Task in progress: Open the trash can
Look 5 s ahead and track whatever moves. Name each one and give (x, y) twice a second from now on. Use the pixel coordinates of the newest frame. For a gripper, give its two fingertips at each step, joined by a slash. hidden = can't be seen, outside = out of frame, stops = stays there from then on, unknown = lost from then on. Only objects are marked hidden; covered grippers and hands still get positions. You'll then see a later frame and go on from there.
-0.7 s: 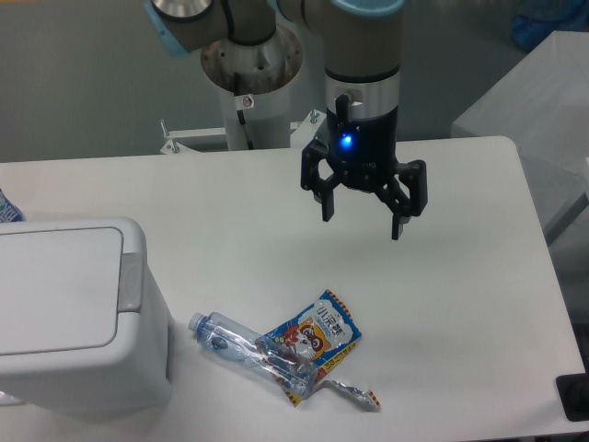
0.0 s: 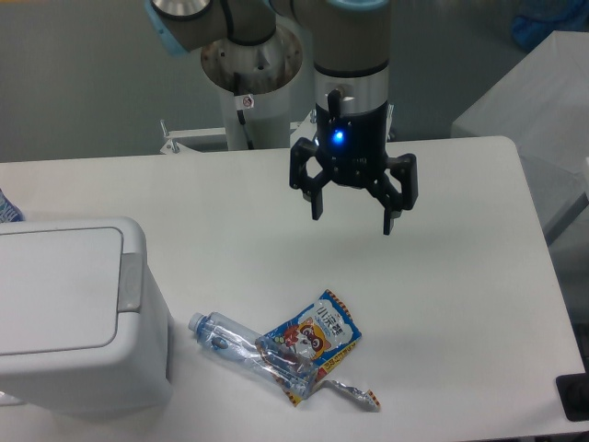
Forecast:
gripper: (391, 228)/(326, 214) (375, 234)/(307, 225) (329, 258)/(258, 261) (260, 274)/(185, 278) (234, 275)/(159, 280) (219, 278)/(146, 282) (218, 279)/(144, 284) (217, 280)/(143, 285) (210, 280)/(136, 285) stops

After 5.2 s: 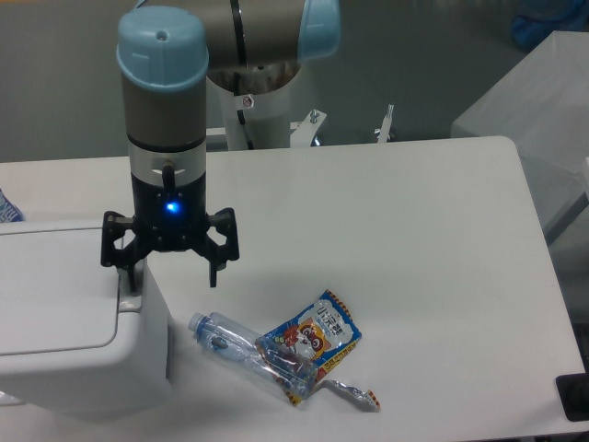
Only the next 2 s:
gripper: (210, 283)/(136, 288) (210, 283)/(136, 288) (211, 283)/(137, 288) (212, 285)/(133, 288) (267, 282)/(190, 289)

